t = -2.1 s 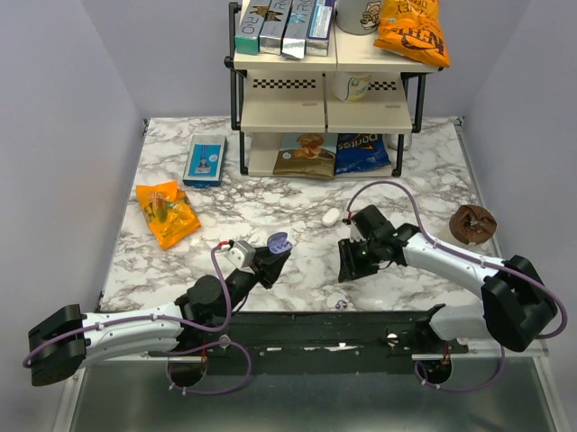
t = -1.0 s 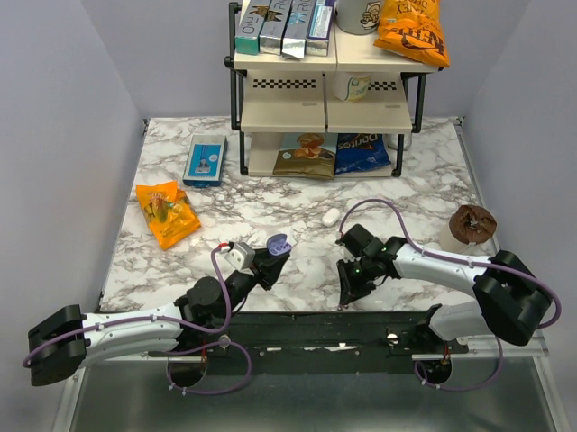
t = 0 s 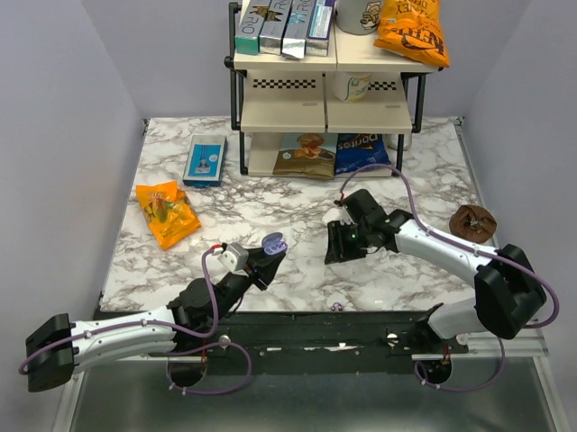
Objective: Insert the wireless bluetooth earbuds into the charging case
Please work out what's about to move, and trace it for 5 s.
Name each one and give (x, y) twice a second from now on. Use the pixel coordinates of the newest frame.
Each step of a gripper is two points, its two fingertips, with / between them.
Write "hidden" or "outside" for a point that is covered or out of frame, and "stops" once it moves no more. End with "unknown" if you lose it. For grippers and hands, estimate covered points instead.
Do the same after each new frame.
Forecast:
lavender earbud charging case: (274, 243) (275, 244) (275, 244) (275, 244) (274, 243) (269, 241) (267, 239) (267, 240) (266, 240) (261, 240) (261, 240)
small purple earbud: (336, 307) (336, 307) (336, 307) (336, 306) (334, 295) (316, 256) (303, 250) (286, 248) (280, 240) stops
robot's left gripper: (279, 247)/(285, 252) (279, 248)/(286, 253) (280, 248)/(286, 253) (279, 247)/(286, 252) (278, 246)/(285, 252) (275, 244)/(281, 249) (272, 242)/(279, 247) (272, 242)/(279, 247) (271, 244)/(278, 249) (266, 244)/(273, 248) (266, 244)/(273, 249)
robot's right gripper: (326, 262)/(338, 261) (333, 306)/(350, 300) (338, 309)/(350, 305) (340, 308)/(348, 306) (338, 298)/(339, 298) (319, 257)/(319, 257) (307, 252)/(309, 255) (307, 241)/(313, 244) (293, 243)/(305, 239) (289, 230)/(301, 226) (284, 235)/(296, 232)

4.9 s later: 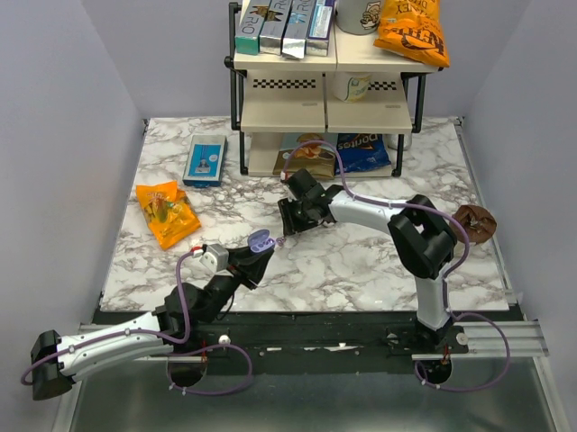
small purple earbud: (280, 240) (280, 240) (280, 240) (280, 247) (285, 250) (306, 252) (312, 252) stops
robot's right gripper: (285, 235)/(296, 231) (278, 236)/(290, 232) (279, 238)/(287, 235) (278, 244)/(284, 243) (279, 248)/(279, 248) (308, 251)/(308, 251) (322, 246)/(328, 251) (317, 246)/(326, 247) (316, 254)/(326, 255) (310, 248)/(322, 247) (313, 254)/(322, 252)

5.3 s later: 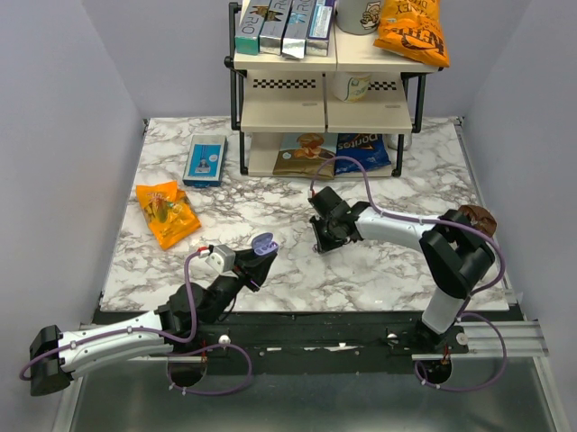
small purple earbud: (316, 248) (312, 246) (307, 248) (301, 252) (299, 227) (298, 222) (298, 222) (298, 222) (298, 222) (298, 224) hidden
robot's right gripper: (321, 250)/(323, 249) (328, 246)/(329, 245) (294, 253)/(295, 253) (302, 256)/(303, 257) (305, 251)/(311, 253) (312, 223)/(321, 222) (291, 224)/(300, 222) (290, 222)/(300, 219) (287, 224)/(296, 221) (290, 224)/(299, 222) (305, 229)/(308, 228)

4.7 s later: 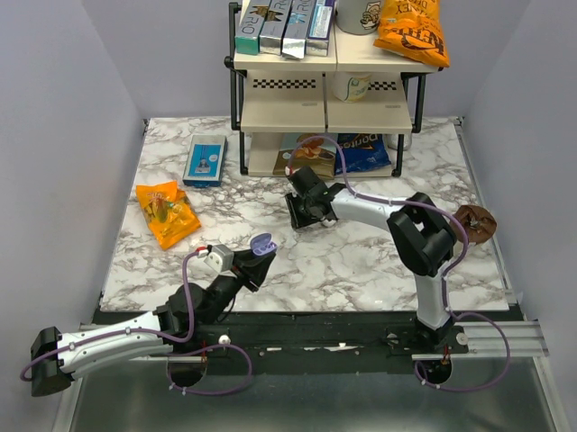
lavender earbud charging case: (263, 244) (263, 244) (263, 243) (263, 241) (263, 241) (263, 241) (270, 243) (295, 251) (311, 260) (316, 273) (323, 285)
small purple earbud: (298, 225) hidden hidden hidden hidden hidden (320, 250) (338, 281) (346, 295) (333, 290) (322, 285)
robot's left gripper: (268, 248)/(275, 252) (268, 248)/(275, 253) (268, 247)/(275, 252) (269, 245)/(275, 250) (269, 245)/(275, 249) (269, 245)/(275, 249) (275, 246)/(281, 253) (304, 249)/(305, 260) (316, 268)/(311, 279) (322, 277)/(316, 287) (329, 293)/(323, 303)
robot's right gripper: (294, 226)/(302, 223) (309, 231)/(310, 230) (312, 253)/(312, 253) (310, 262)/(310, 262) (311, 261)/(311, 261) (310, 259)/(310, 259) (319, 252)/(319, 252) (341, 290)/(341, 290) (353, 303)/(353, 303) (339, 295)/(339, 295) (324, 289)/(324, 289)

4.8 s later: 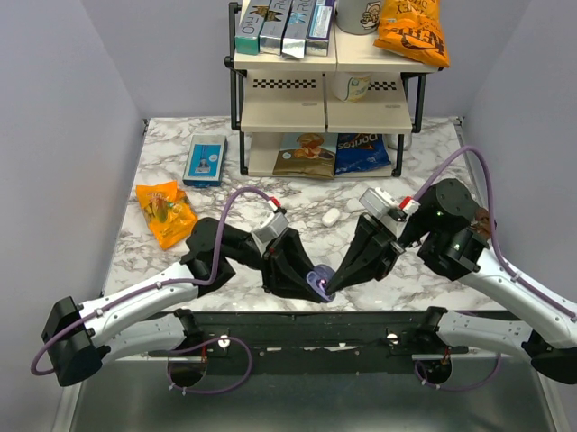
robot's right gripper: (327, 290)/(327, 290) (323, 290)/(323, 290) (322, 290)/(322, 290) (320, 290)/(320, 290) (320, 289)/(320, 289) (320, 285)/(320, 285) (320, 286)/(320, 286) (323, 287)/(323, 287) (322, 287)/(322, 287) (323, 288)/(323, 288) (327, 291)/(320, 280)

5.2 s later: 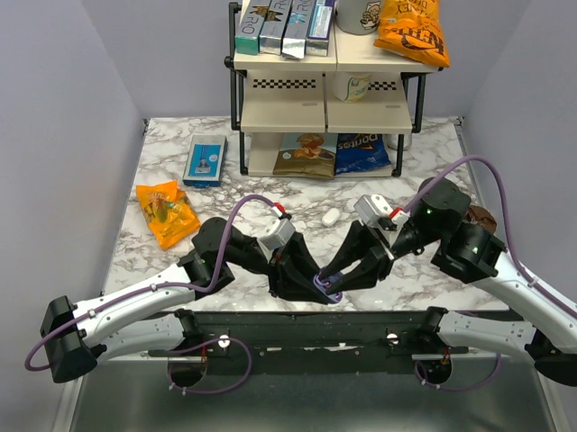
lavender earbud charging case: (329, 285) (329, 285) (330, 283) (331, 282) (330, 279) (330, 275) (331, 271) (330, 268) (330, 262) (330, 257) (330, 251)
small purple earbud: (326, 284) (326, 284) (326, 282) (326, 281) (325, 277) (325, 273) (324, 269) (322, 266) (322, 261) (323, 257) (324, 253)
robot's left gripper: (334, 291)/(329, 301) (334, 289)/(329, 299) (335, 288)/(330, 299) (335, 287)/(330, 297) (335, 284)/(330, 295) (335, 279)/(331, 290) (336, 276)/(333, 286) (335, 272)/(333, 283) (336, 267)/(334, 278) (336, 260)/(335, 271) (335, 258)/(335, 268)
robot's right gripper: (326, 289)/(319, 277) (326, 287)/(320, 275) (329, 288)/(322, 274) (330, 287)/(324, 273) (334, 284)/(328, 268) (335, 277)/(331, 263) (329, 276)/(326, 266) (327, 271)/(326, 266) (325, 261)/(325, 261) (327, 264)/(326, 252) (331, 261)/(331, 245)

